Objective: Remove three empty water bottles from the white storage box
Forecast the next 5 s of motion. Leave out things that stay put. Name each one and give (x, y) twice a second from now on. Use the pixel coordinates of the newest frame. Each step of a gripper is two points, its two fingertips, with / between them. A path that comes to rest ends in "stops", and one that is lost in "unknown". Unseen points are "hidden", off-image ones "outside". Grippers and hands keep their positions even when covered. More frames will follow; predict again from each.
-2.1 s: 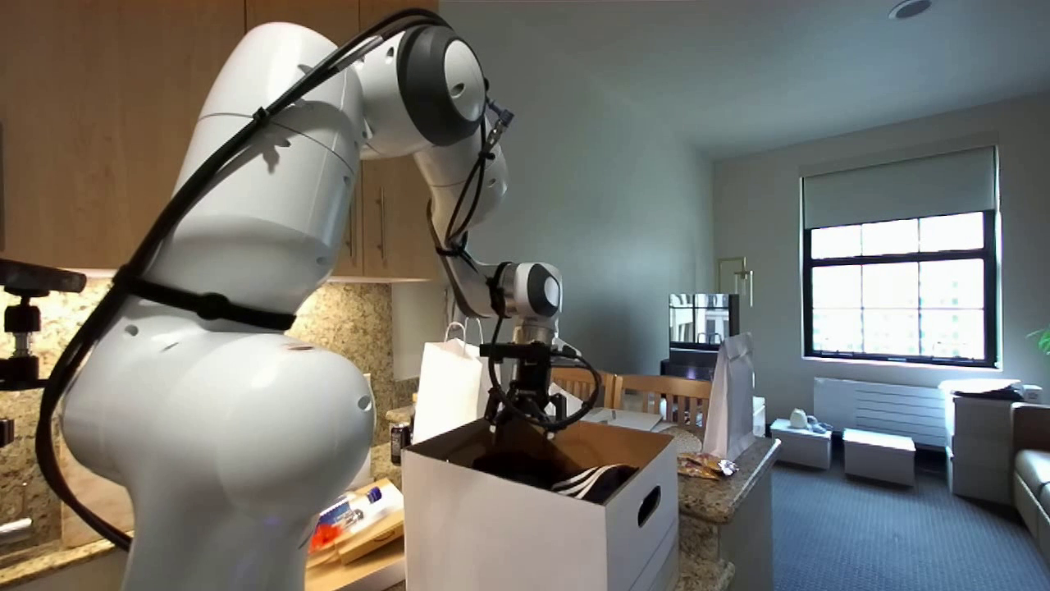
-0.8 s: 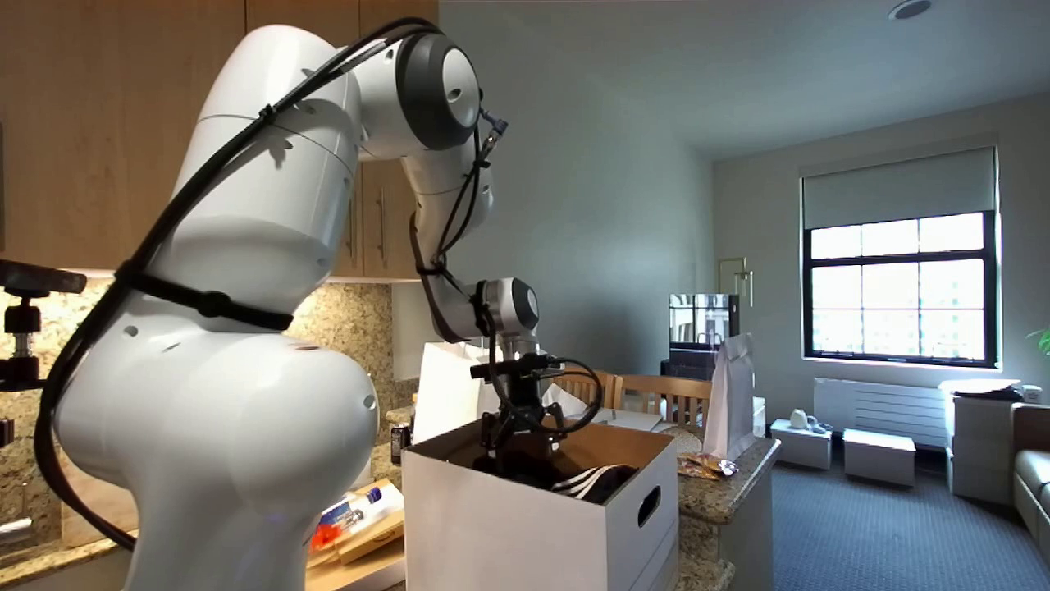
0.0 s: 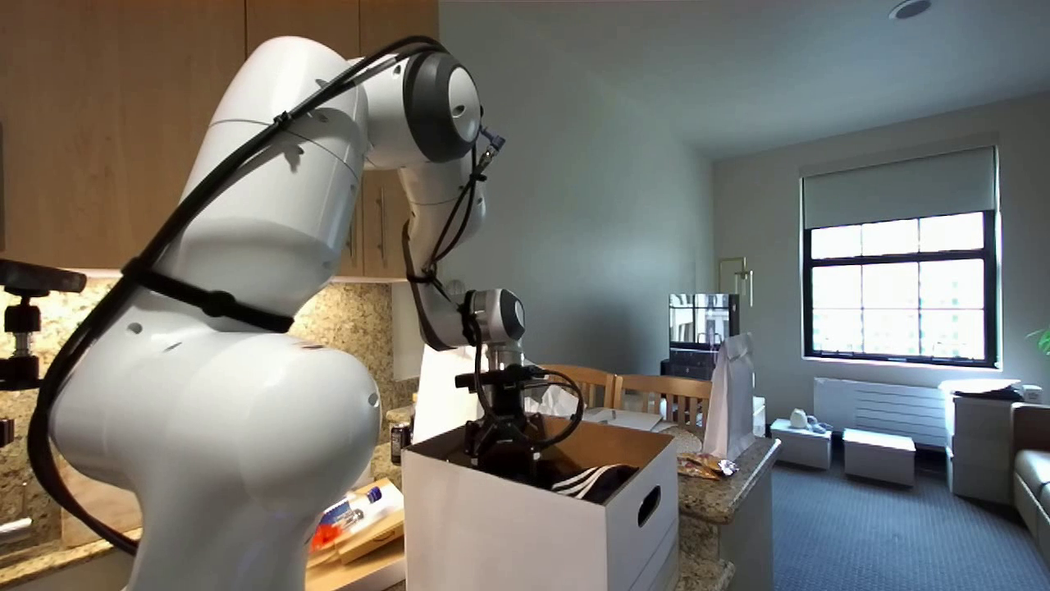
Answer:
gripper: (532, 477)/(485, 482) (525, 471)/(478, 483) (523, 468)/(477, 480) (524, 462)/(479, 470) (507, 451)/(467, 448) (504, 448)/(463, 444) (512, 448)/(470, 445) (525, 450)/(476, 454) (532, 466)/(481, 471) stops

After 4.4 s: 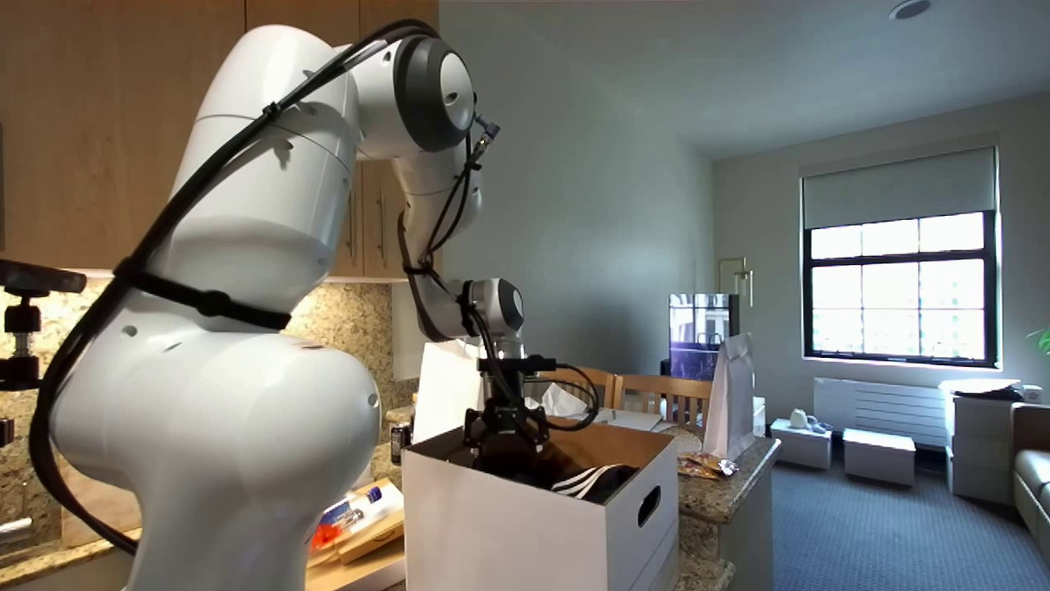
gripper: (534, 469)/(484, 473) (534, 468)/(485, 473) (534, 466)/(485, 472) (537, 470)/(490, 479) (537, 476)/(488, 484) (545, 481)/(497, 484) (546, 502)/(498, 503) (544, 508)/(497, 509) (556, 504)/(512, 510) (563, 508)/(521, 518) (583, 505)/(543, 520)

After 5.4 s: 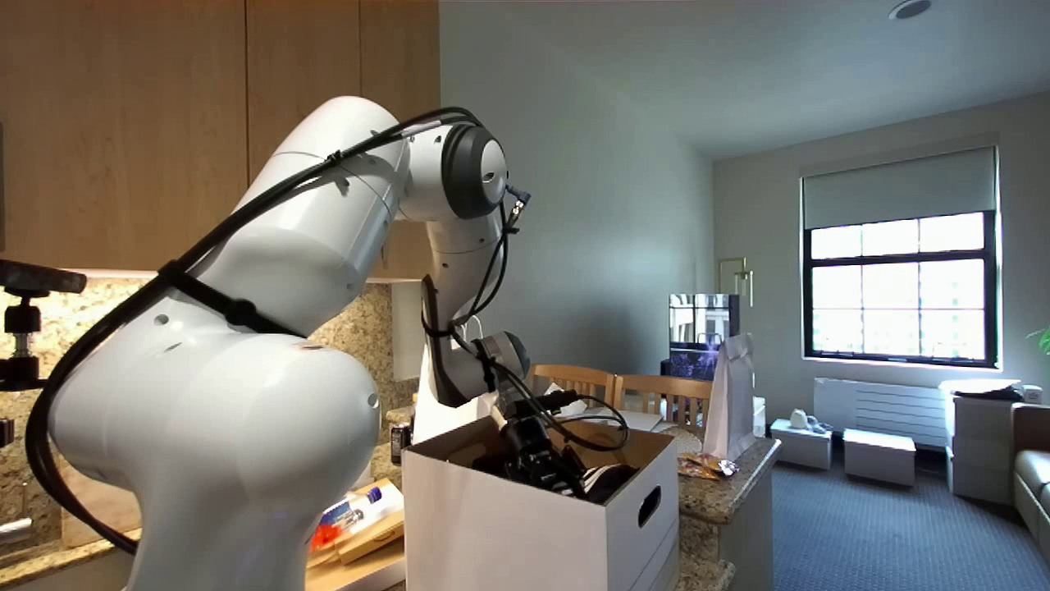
gripper: (586, 504)/(545, 522) (585, 502)/(543, 521) (586, 497)/(543, 518) (590, 489)/(547, 510) (597, 464)/(555, 486) (607, 452)/(564, 474) (594, 462)/(546, 480) (572, 467)/(524, 480) (573, 469)/(524, 482) (590, 471)/(539, 486) (606, 492)/(553, 505)

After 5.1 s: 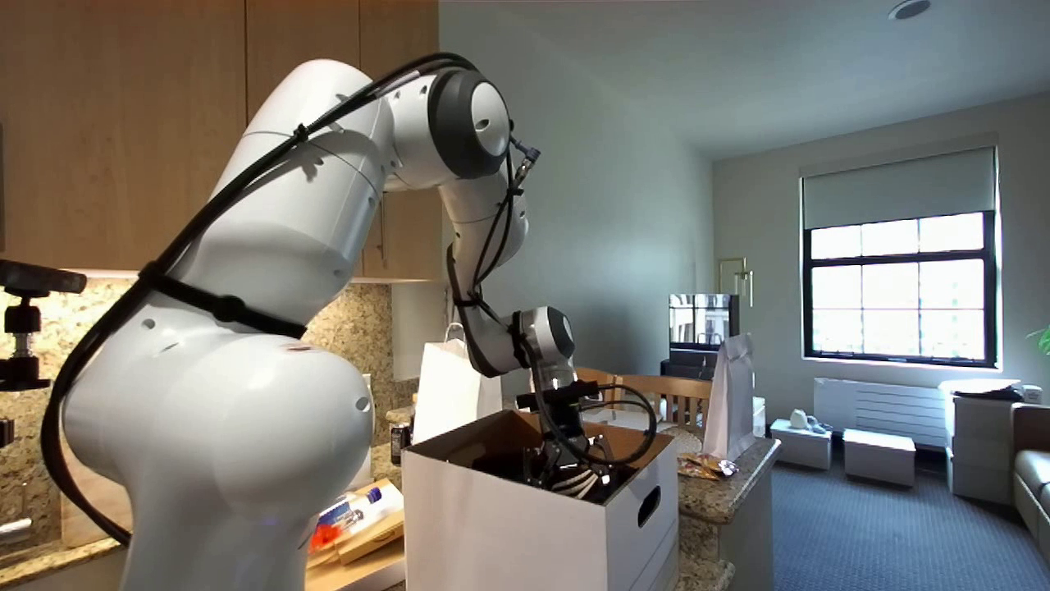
gripper: (604, 502)/(552, 512) (608, 513)/(558, 519) (611, 510)/(562, 517) (620, 510)/(567, 522) (609, 502)/(559, 514) (612, 504)/(570, 515) (623, 506)/(587, 520) (631, 510)/(593, 525) (631, 510)/(594, 523) (613, 507)/(577, 514) (589, 500)/(553, 505)

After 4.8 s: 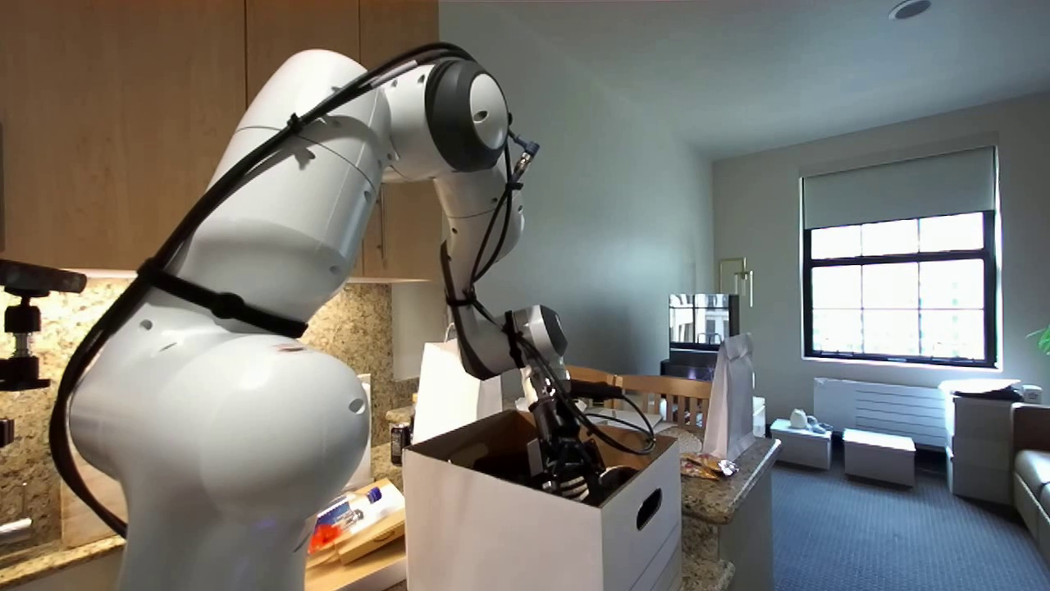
gripper: (599, 503)/(562, 508) (578, 503)/(540, 505) (586, 529)/(550, 525) (589, 536)/(555, 528) (593, 537)/(558, 529) (599, 539)/(562, 530) (600, 544)/(563, 532) (599, 548)/(562, 536) (599, 552)/(560, 538) (605, 558)/(561, 542) (605, 568)/(558, 551)

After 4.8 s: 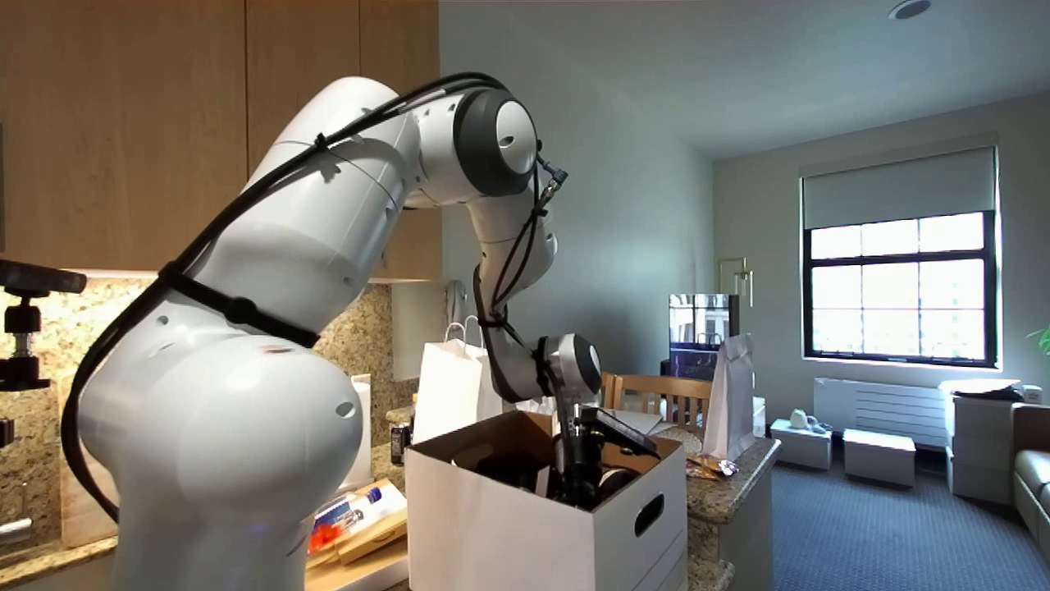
clear empty plastic water bottle: hidden hidden hidden hidden hidden (538, 503) (528, 484) (524, 413) (499, 342) (445, 331) hidden
gripper: (605, 567)/(559, 550) (603, 570)/(560, 555) (599, 574)/(563, 562) (595, 576)/(558, 564) (584, 549)/(541, 540) (570, 518)/(525, 514) (560, 490)/(515, 491) (556, 419)/(512, 424) (528, 339)/(490, 347) (462, 321)/(431, 329) (417, 389)/(385, 396)

